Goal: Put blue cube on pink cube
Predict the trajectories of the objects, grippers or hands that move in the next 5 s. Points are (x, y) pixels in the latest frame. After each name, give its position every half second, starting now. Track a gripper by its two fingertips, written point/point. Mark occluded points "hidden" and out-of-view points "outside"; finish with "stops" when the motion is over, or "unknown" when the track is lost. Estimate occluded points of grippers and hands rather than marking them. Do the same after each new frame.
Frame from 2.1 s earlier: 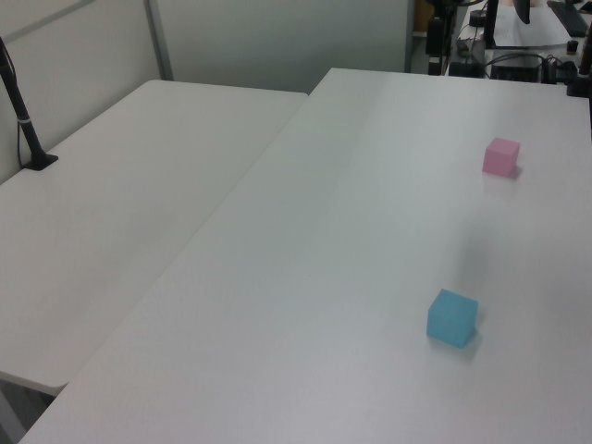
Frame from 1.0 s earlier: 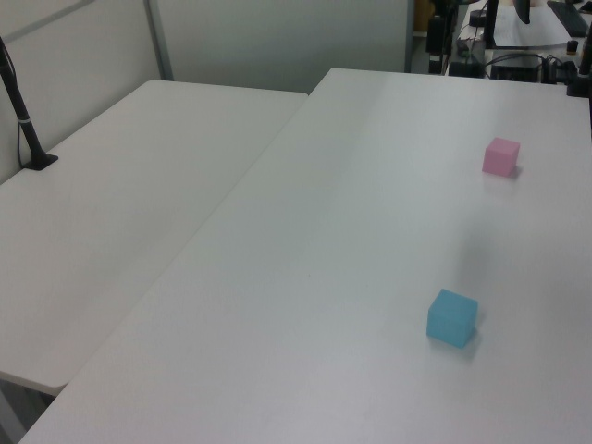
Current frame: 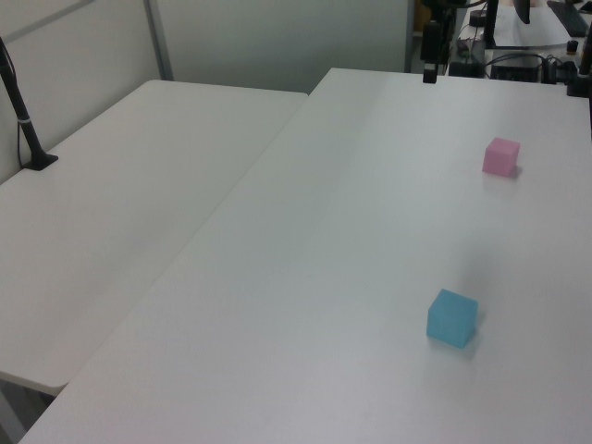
blue cube: (452, 318) (452, 318) (452, 318) (452, 318) (452, 318) (452, 318) (452, 318) (450, 316) (446, 311) (435, 263) (437, 189)
gripper: (440, 65)/(429, 83) (456, 106)/(444, 130) (472, 168)/(461, 196) (472, 254)/(454, 284) (462, 280)/(442, 311) (472, 303)/(452, 335) (469, 306)/(450, 338) (462, 315)/(448, 339) (456, 312)/(443, 332) (441, 264)/(429, 284) (447, 187)/(435, 206)

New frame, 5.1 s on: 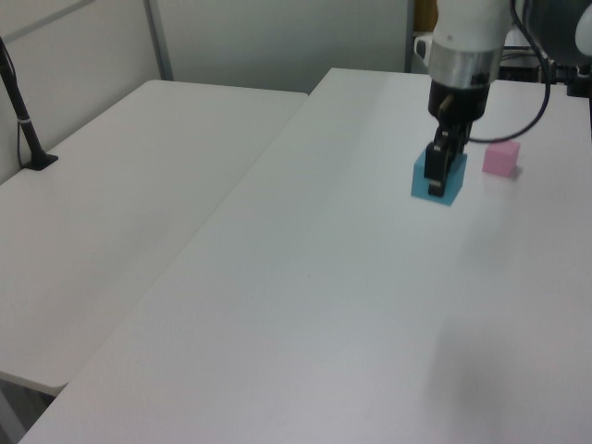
blue cube: (438, 176) (444, 111) (466, 65) (488, 58) (499, 72) (504, 98) (503, 118) (500, 126) (502, 127) (503, 129) (505, 131)
gripper: (447, 176)/(435, 194) (446, 110)/(434, 124) (476, 63)/(466, 73) (497, 60)/(488, 70) (507, 73)/(497, 83) (511, 101)/(501, 111) (512, 123)/(502, 133) (506, 128)/(497, 139) (509, 127)/(500, 138) (511, 132)/(502, 143) (513, 128)/(501, 143)

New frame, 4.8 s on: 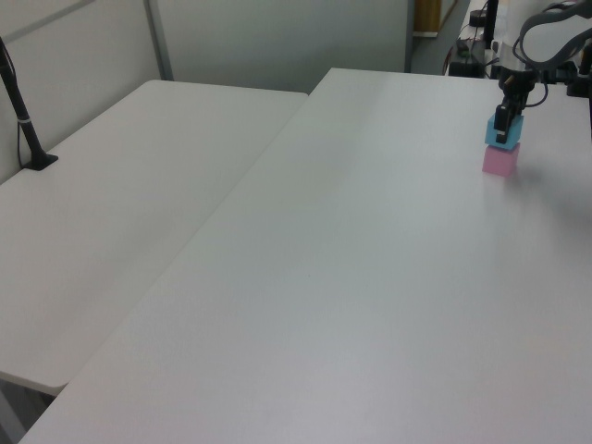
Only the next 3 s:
gripper: (511, 131)/(502, 143) (515, 127)/(501, 144) (522, 120)/(508, 136) (523, 73)/(509, 88) (488, 58)/(473, 75) (465, 56)/(452, 73) (450, 55)/(438, 73)

